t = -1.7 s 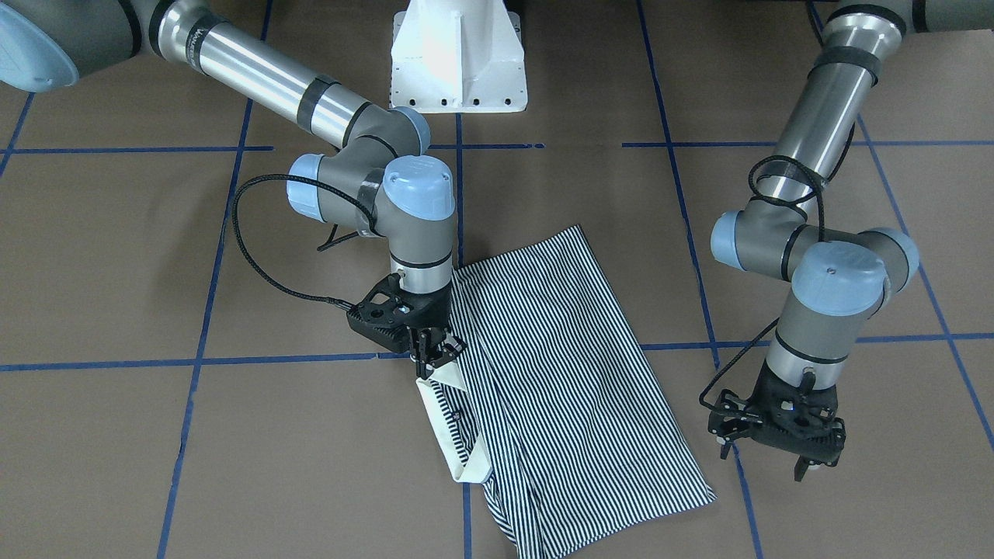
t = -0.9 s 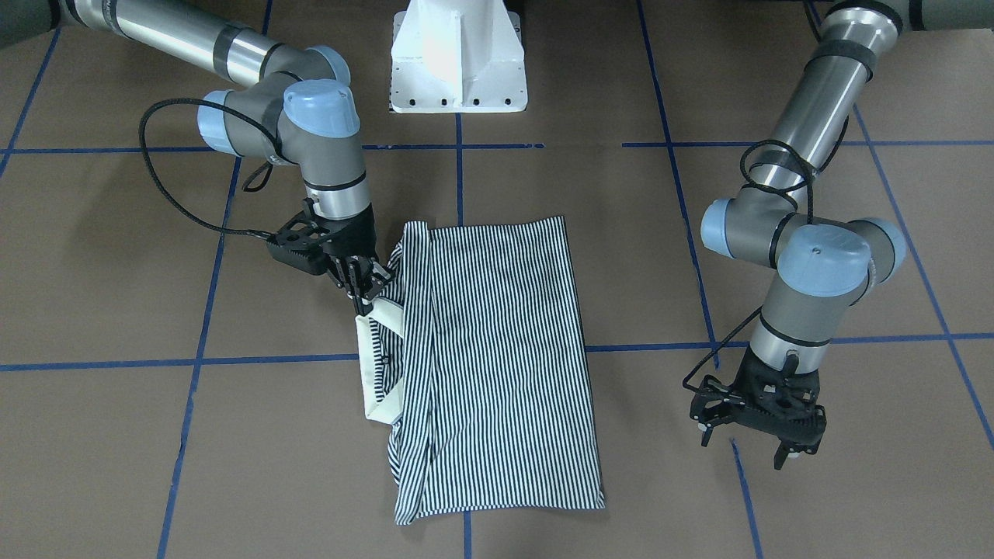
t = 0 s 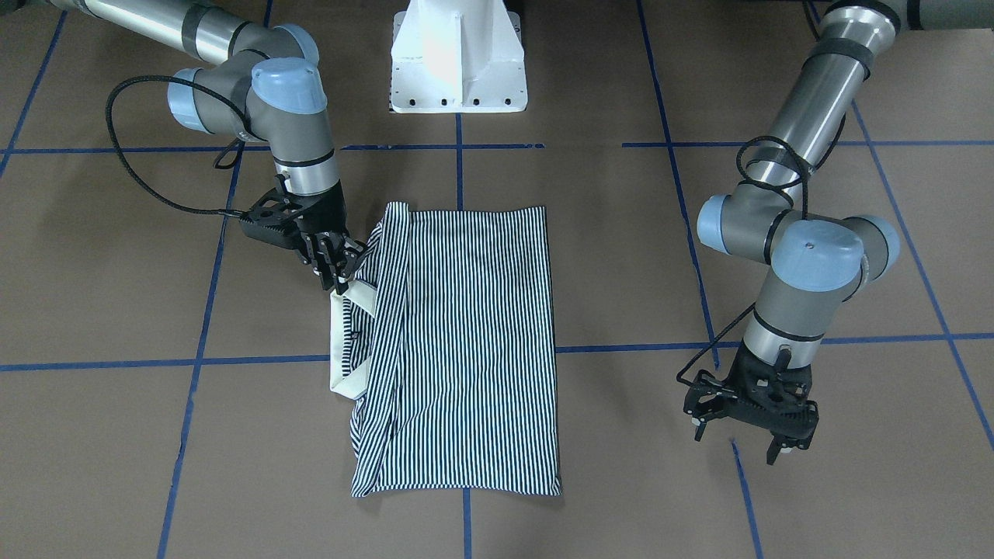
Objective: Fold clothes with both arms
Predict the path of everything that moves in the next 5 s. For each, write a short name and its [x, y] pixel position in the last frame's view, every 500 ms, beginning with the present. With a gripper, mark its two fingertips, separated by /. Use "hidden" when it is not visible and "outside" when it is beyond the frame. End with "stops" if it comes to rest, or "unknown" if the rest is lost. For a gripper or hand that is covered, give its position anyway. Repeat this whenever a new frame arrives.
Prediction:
robot's right gripper: [342, 292]/[332, 288] [355, 267]/[304, 258] [397, 231]/[344, 227] [414, 205]/[374, 211] [415, 197]/[388, 204] [405, 205]/[397, 208] [409, 206]/[396, 210] [413, 211]/[401, 215] [413, 212]/[402, 216] [406, 214]/[403, 215] [388, 214]/[388, 214]

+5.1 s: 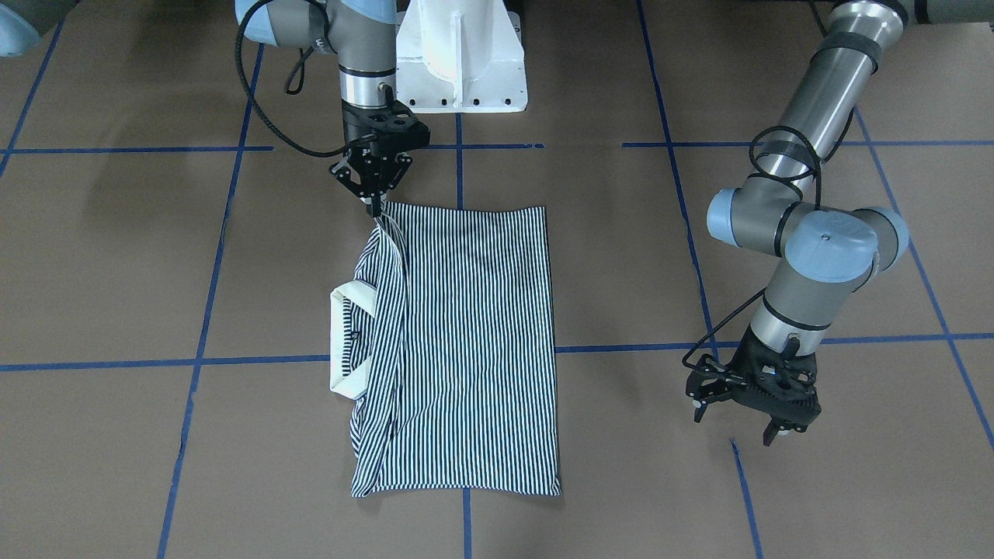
robot's left gripper: [762, 442]/[699, 420] [760, 441]/[697, 420] [758, 440]/[695, 418] [729, 401]/[670, 378] [631, 292]/[581, 275] [554, 243]/[529, 240] [537, 227]/[514, 226] [531, 220]/[508, 220] [530, 218]/[507, 217] [526, 217]/[507, 217] [515, 215]/[514, 215]
robot's right gripper: [374, 215]/[374, 215] [334, 208]/[334, 208] [354, 197]/[322, 201] [375, 187]/[321, 197] [357, 186]/[309, 197] [332, 199]/[287, 207] [328, 203]/[283, 210] [326, 206]/[281, 212] [324, 209]/[279, 215] stops

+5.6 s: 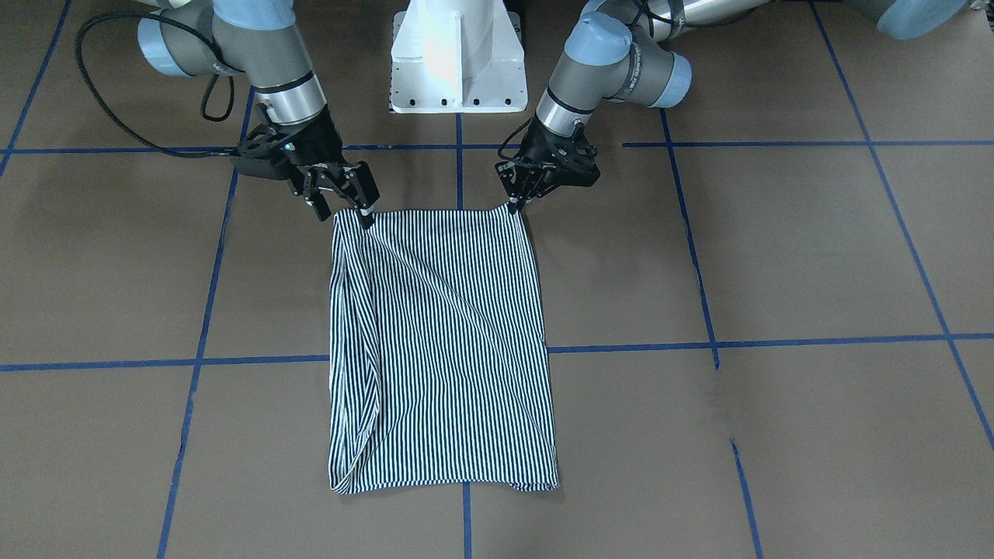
striped shirt with white collar: [440, 348] [440, 348] [440, 348] [440, 348] [440, 348] [440, 348] [441, 349] [442, 335] [445, 302] [447, 268] [449, 253]
robot's left gripper: [512, 213]/[511, 213] [509, 212]/[507, 212] [507, 211]/[506, 211] [507, 211]/[506, 211] [508, 212]/[506, 212] [507, 211]/[506, 211] [506, 211]/[505, 211] [505, 207]/[504, 207] [505, 161]/[504, 161] [513, 108]/[512, 108] [517, 133]/[516, 133]
robot's right gripper: [369, 227]/[328, 219] [374, 237]/[341, 221] [382, 230]/[350, 213] [398, 235]/[367, 216] [396, 243]/[366, 224] [395, 246]/[367, 227] [389, 242]/[381, 237] [389, 240]/[387, 238] [397, 204]/[396, 203] [393, 136]/[391, 135] [391, 158]/[389, 157]

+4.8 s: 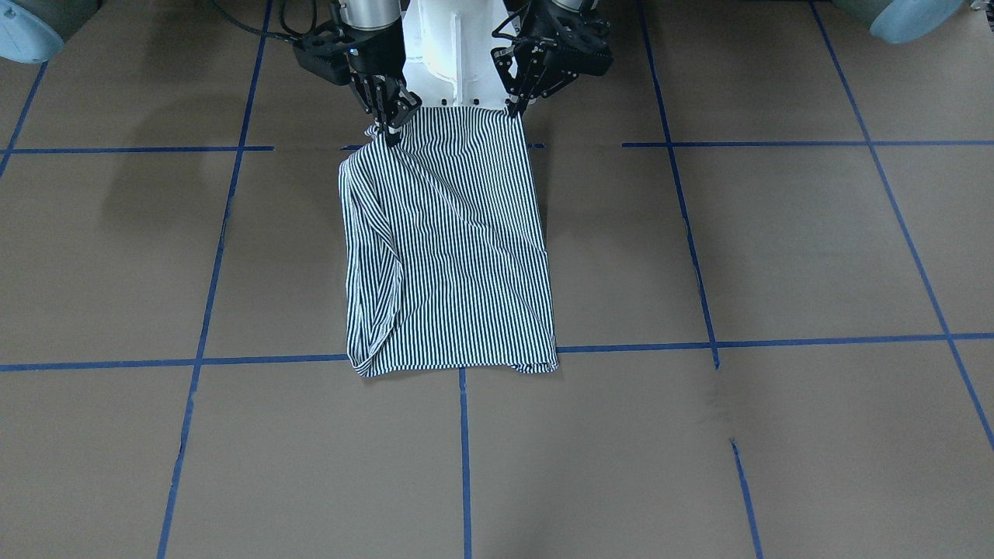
striped shirt with white collar: [449, 245] [450, 271] [450, 296] [450, 305] [449, 309] [449, 309] [449, 309] [449, 309] [449, 309] [444, 319] [439, 330]
robot's left gripper: [514, 118]/[513, 118] [528, 178]/[527, 178] [535, 243]/[533, 244] [540, 301]/[538, 301] [546, 325]/[544, 326] [579, 338]/[540, 334] [630, 351]/[571, 337] stops
robot's right gripper: [393, 146]/[391, 145] [391, 193]/[390, 192] [406, 253]/[404, 251] [407, 315]/[405, 313] [404, 335]/[403, 333] [410, 346]/[390, 332] [438, 329]/[388, 307] [447, 294]/[395, 282] [440, 291]/[387, 282] [431, 319]/[376, 308] [406, 360]/[351, 346]

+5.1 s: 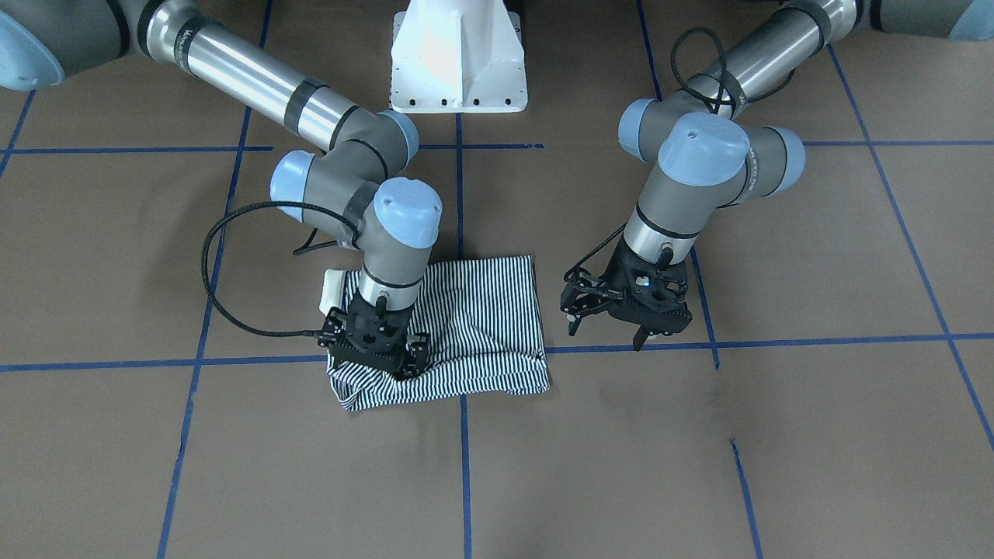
striped shirt with white collar: [438, 332] [424, 355] stops
robot's left gripper: [632, 347]/[573, 332] [630, 346]/[571, 332] [626, 341]/[567, 327] [653, 282]/[593, 264] [794, 244]/[725, 223] [986, 222]/[905, 202] outside/[969, 208] outside outside stops
robot's right gripper: [395, 381]/[339, 366] [371, 427]/[310, 411] [365, 426]/[302, 410] [286, 366]/[216, 358] [78, 277]/outside outside outside outside outside outside outside

